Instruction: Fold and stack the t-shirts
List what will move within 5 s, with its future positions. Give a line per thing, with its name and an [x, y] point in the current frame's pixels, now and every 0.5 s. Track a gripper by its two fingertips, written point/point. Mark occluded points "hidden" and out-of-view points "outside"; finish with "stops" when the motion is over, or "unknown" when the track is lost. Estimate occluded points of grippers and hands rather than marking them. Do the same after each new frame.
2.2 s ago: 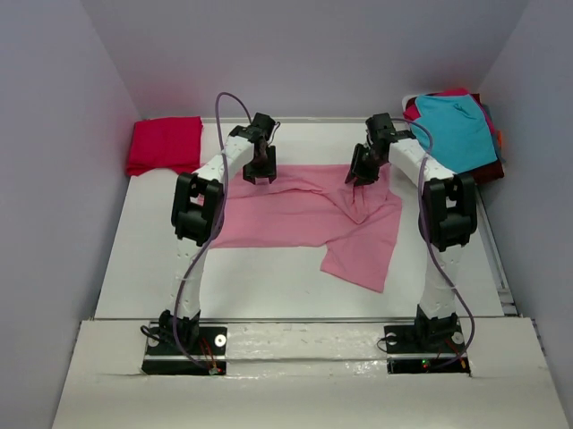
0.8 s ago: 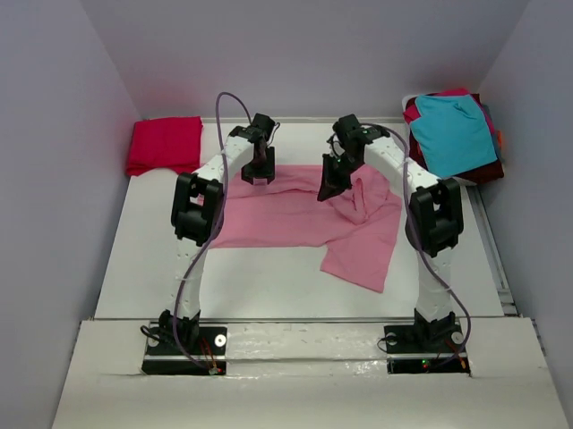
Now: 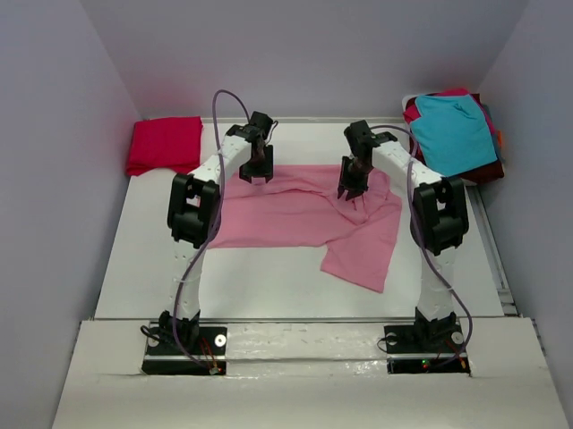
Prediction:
robot's right gripper: [340, 197]/[346, 199] [350, 192]/[360, 195] [347, 189]/[357, 193] [347, 199]/[356, 202] [346, 194]/[349, 194] [345, 191]/[345, 191] [342, 186]/[342, 186] [332, 194]/[332, 194] [328, 211]/[328, 211] [313, 227]/[326, 230] [323, 210]/[336, 212]

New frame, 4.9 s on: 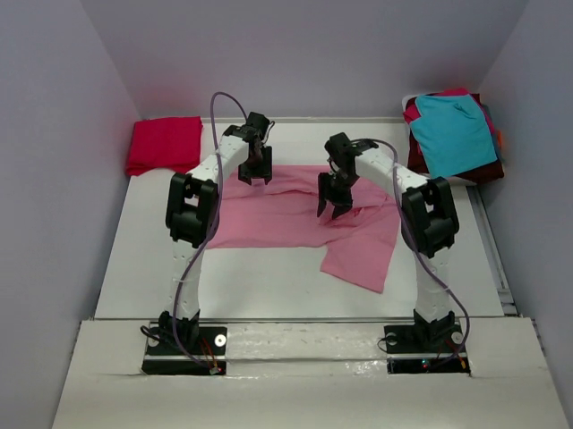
robot's right gripper: [319, 216]/[332, 219] [341, 215]/[352, 216] [362, 209]/[372, 211] [361, 213]/[370, 215] [367, 221]/[367, 221] [371, 218]/[371, 218] [369, 236]/[372, 236] [368, 232]/[378, 234] [365, 230]/[374, 231] [369, 230]/[369, 230] [373, 236]/[373, 236]

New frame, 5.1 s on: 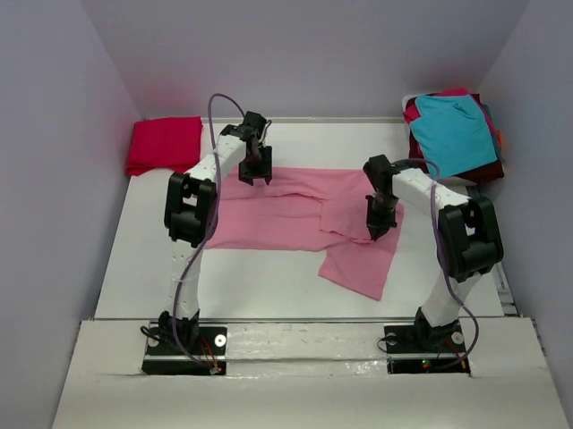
robot's left gripper: [253, 184]/[268, 183] [253, 184]/[267, 183] [250, 183]/[264, 182] [232, 189]/[246, 187] [220, 187]/[235, 184] [216, 193]/[230, 188] [215, 193]/[229, 189] [205, 194]/[219, 188] [205, 194]/[219, 188] [223, 174]/[238, 170] [220, 172]/[235, 168]
robot's right gripper: [374, 240]/[374, 240] [371, 242]/[379, 243] [360, 195]/[372, 198] [358, 186]/[369, 189] [365, 186]/[375, 189] [370, 192]/[380, 195] [371, 203]/[382, 207] [375, 197]/[387, 201] [377, 194]/[389, 198] [372, 176]/[384, 181] [367, 185]/[378, 189]

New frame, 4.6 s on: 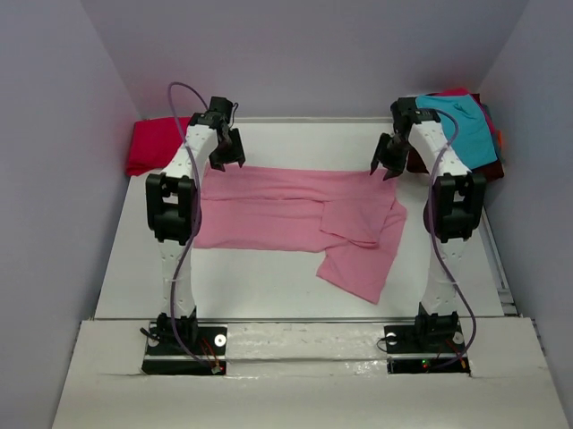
pink t-shirt: [308, 220] [308, 220] [308, 217] [308, 206] [307, 195] stops
robot's left gripper: [224, 170]/[239, 166] [220, 174]/[235, 171] [218, 179]/[232, 175] [216, 170]/[231, 166] [217, 164]/[235, 157] [214, 159]/[234, 153] [208, 201]/[230, 194] [207, 210]/[229, 203] stops
robot's right gripper: [372, 174]/[383, 180] [367, 185]/[378, 190] [365, 177]/[377, 182] [359, 166]/[374, 172] [353, 151]/[371, 158] [359, 147]/[380, 155] [358, 211]/[380, 221] [370, 253]/[393, 264] [367, 257]/[386, 269] [364, 259]/[379, 269] [372, 254]/[386, 263]

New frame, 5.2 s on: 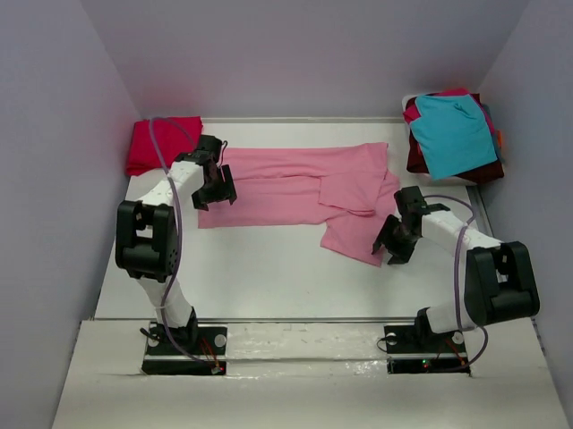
robot's left gripper: [209, 208]/[231, 203] [209, 208]/[231, 203] [208, 212]/[230, 207] [186, 221]/[207, 212] [194, 235]/[214, 225] [197, 235]/[215, 223] [195, 230]/[213, 218] [197, 225]/[210, 217] [197, 228]/[208, 221] [196, 229]/[206, 222] [197, 234]/[207, 227]

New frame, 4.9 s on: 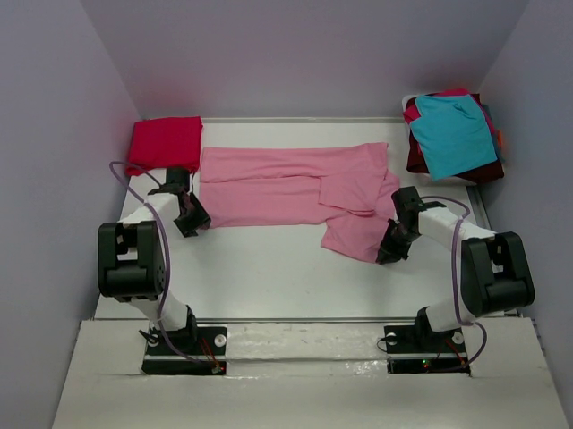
pink t-shirt: [307, 194] [307, 194] [307, 194] [307, 194] [304, 194] [301, 193] [299, 192] [296, 185] [295, 178] stops
robot's left gripper: [196, 233]/[207, 226] [196, 226]/[206, 220] [200, 220]/[202, 219] [201, 220]/[201, 220] [199, 223]/[199, 223] [195, 224]/[195, 224] [193, 221]/[193, 221] [192, 201]/[192, 201] [195, 179]/[195, 179] [199, 178]/[199, 178] [201, 178]/[201, 178]
robot's right gripper: [378, 261]/[380, 262] [378, 261]/[380, 262] [378, 261]/[380, 262] [380, 261]/[380, 261] [382, 246]/[382, 246] [385, 225]/[385, 225] [385, 211]/[385, 211] [382, 180]/[382, 180] [382, 148]/[382, 148] [378, 145]/[378, 145] [374, 153]/[374, 153]

